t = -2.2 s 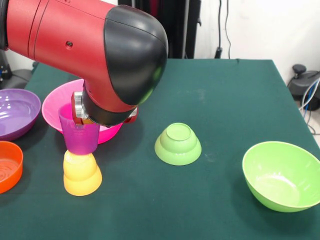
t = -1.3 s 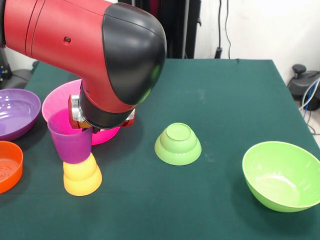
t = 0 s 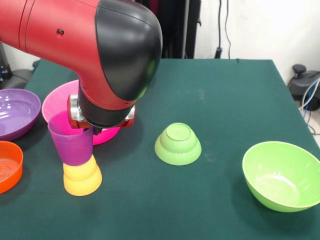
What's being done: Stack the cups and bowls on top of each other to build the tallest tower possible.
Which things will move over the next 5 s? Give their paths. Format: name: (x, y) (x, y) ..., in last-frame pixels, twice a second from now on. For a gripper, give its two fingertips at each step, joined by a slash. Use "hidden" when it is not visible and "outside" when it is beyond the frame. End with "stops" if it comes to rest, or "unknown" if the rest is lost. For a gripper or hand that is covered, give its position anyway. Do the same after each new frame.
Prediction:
gripper: (95, 134)/(95, 134) (104, 133)/(90, 133) (102, 130)/(81, 130) (100, 129)/(78, 129) (101, 126)/(79, 126) (104, 110)/(80, 109) (118, 80)/(92, 79) (158, 104)/(131, 102) (173, 135)/(147, 130) (180, 156)/(156, 151) (212, 173)/(188, 169)

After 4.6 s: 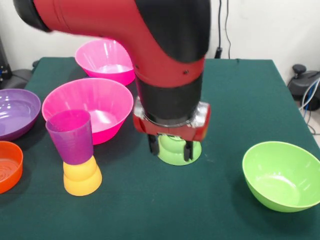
large green bowl: (283, 176) (283, 176) (283, 176) (283, 176) (283, 176) (283, 176) (261, 176) (241, 176) (206, 186) (195, 189) (189, 190)
gripper: (182, 158)/(158, 153) (216, 174)/(192, 170) (243, 172)/(219, 167) (249, 165)/(225, 160) (258, 178)/(233, 173) (279, 177)/(256, 172) (254, 195)/(233, 189) (229, 197)/(215, 192) (187, 207)/(187, 207) (187, 218)/(167, 210) (191, 218)/(169, 209)

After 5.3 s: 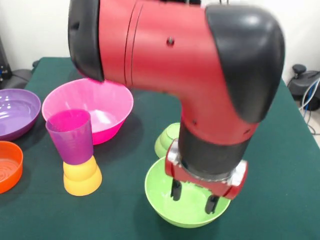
large green bowl: (189, 190) (189, 190) (189, 190) (189, 190) (188, 189) (187, 187) (192, 185) (198, 186) (198, 186) (198, 186) (206, 186)
gripper: (204, 213)/(180, 203) (176, 202)/(151, 191) (134, 193)/(112, 184) (147, 191)/(125, 183) (148, 194)/(127, 186) (144, 201)/(123, 193) (147, 201)/(127, 193) (157, 192)/(136, 185) (167, 191)/(145, 185) (174, 198)/(152, 192) (180, 207)/(166, 203)

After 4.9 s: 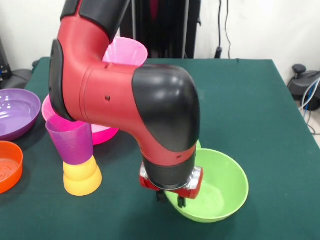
large green bowl: (205, 185) (215, 190) (219, 201) (214, 191) (182, 144) (124, 95) (97, 72) (120, 65) (110, 60) (90, 60) (89, 68)
gripper: (181, 207)/(165, 203) (182, 207)/(180, 206) (180, 206)/(180, 206) (168, 193)/(168, 193) (140, 150)/(140, 150) (82, 105)/(82, 105) (58, 90)/(58, 90) (85, 85)/(85, 85) (85, 82)/(85, 82) (56, 83)/(56, 83) (61, 90)/(61, 90)

